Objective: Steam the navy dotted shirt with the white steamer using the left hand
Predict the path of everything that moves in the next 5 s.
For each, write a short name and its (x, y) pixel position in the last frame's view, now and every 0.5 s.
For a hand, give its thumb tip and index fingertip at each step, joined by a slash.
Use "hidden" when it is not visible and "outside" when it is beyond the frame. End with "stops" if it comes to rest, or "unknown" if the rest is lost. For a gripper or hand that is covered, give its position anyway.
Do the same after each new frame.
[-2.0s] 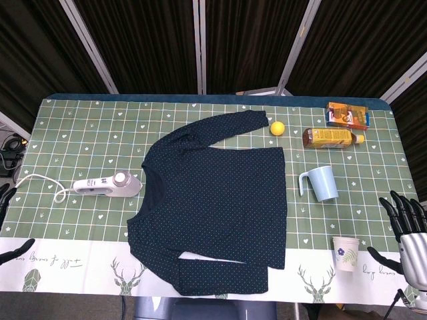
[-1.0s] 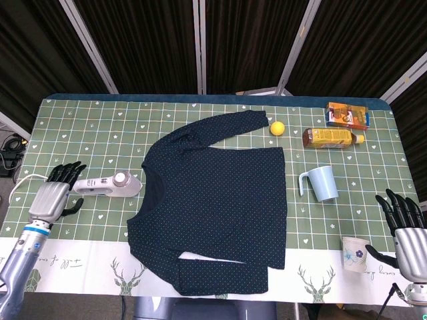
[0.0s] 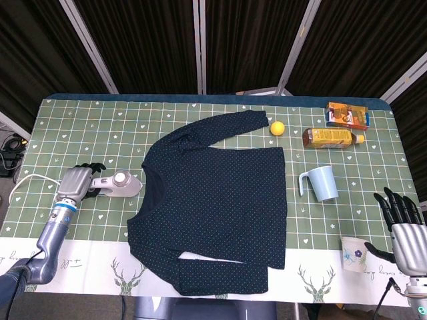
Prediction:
white handheld steamer: (111, 185) (109, 182) (133, 166) (169, 170) (192, 172) (197, 179) (191, 180) (178, 180) (181, 184) (193, 191) (197, 195)
left robot hand: (100, 189)/(105, 168) (102, 186)/(105, 171) (123, 171)/(128, 155) (161, 174)/(167, 157) (185, 175)/(192, 159) (190, 182)/(198, 165) (184, 184)/(193, 167) (171, 183)/(179, 168) (173, 187)/(181, 172) (185, 194)/(193, 179) (189, 198)/(198, 183)
right robot hand: (366, 243)/(374, 194) (365, 244)/(373, 194) (367, 243)/(376, 193) (372, 239)/(386, 189) (372, 238)/(385, 189) (372, 239)/(385, 189) stops

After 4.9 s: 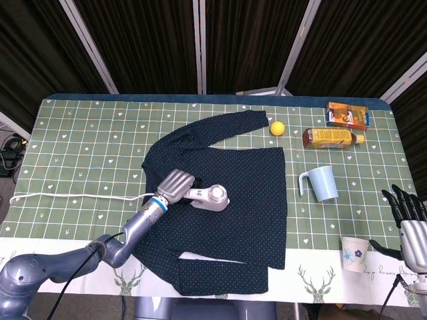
white handheld steamer: (199, 197) (187, 189) (176, 184) (187, 195) (192, 205) (195, 213) (195, 220) (190, 216) (179, 204) (172, 202) (175, 211)
left robot hand: (191, 199)/(201, 184) (179, 193)/(188, 177) (169, 188)/(177, 172) (178, 198)/(187, 182) (183, 207)/(193, 192) (186, 215)/(197, 200) (186, 221)/(198, 206) (181, 217)/(193, 202) (170, 207)/(180, 191) (164, 205)/(174, 189) (166, 213)/(176, 198)

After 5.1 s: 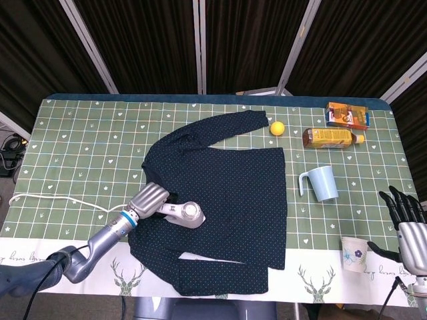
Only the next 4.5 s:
white handheld steamer: (175, 213) (181, 225) (180, 226) (172, 218) (157, 202) (127, 175) (109, 177) (113, 181) stops
left robot hand: (166, 215)/(177, 199) (171, 226)/(183, 211) (171, 228)/(183, 213) (163, 220)/(174, 205) (149, 205)/(157, 189) (119, 180)/(123, 164) (104, 183)/(107, 163) (106, 190)/(108, 151) (83, 202)/(76, 156) (51, 221)/(35, 173)
right robot hand: (368, 242)/(380, 193) (368, 243)/(380, 193) (368, 243)/(379, 193) (367, 243)/(378, 193) (366, 244)/(376, 194) (364, 245)/(373, 195) (362, 245)/(370, 195) (362, 246)/(371, 196) (365, 247)/(375, 196) (370, 246)/(381, 195)

